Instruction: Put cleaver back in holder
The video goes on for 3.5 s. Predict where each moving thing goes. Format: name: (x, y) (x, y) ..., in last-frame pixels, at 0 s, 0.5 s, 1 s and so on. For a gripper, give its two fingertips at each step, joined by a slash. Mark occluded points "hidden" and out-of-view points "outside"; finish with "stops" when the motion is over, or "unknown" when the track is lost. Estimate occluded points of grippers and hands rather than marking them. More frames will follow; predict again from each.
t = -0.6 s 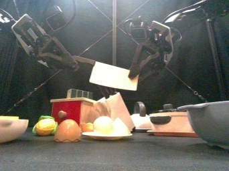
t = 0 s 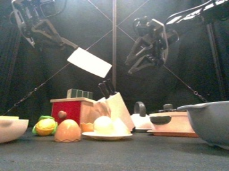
cleaver with black handle: (86, 60) (87, 68) (88, 76) (89, 83) (91, 86) (93, 88) (98, 93) (101, 97)
left gripper: (64, 45)/(62, 49) (69, 52)/(67, 57) (74, 60)/(71, 64) (78, 67)/(76, 71) (82, 69)/(79, 73) (85, 72)/(82, 75) (91, 74)/(86, 79) (96, 76)/(89, 82)
right gripper: (126, 64)/(129, 73) (126, 74)/(129, 81) (126, 84)/(128, 88) (125, 93)/(127, 95) (124, 94)/(126, 97) (123, 96)/(125, 98) stops

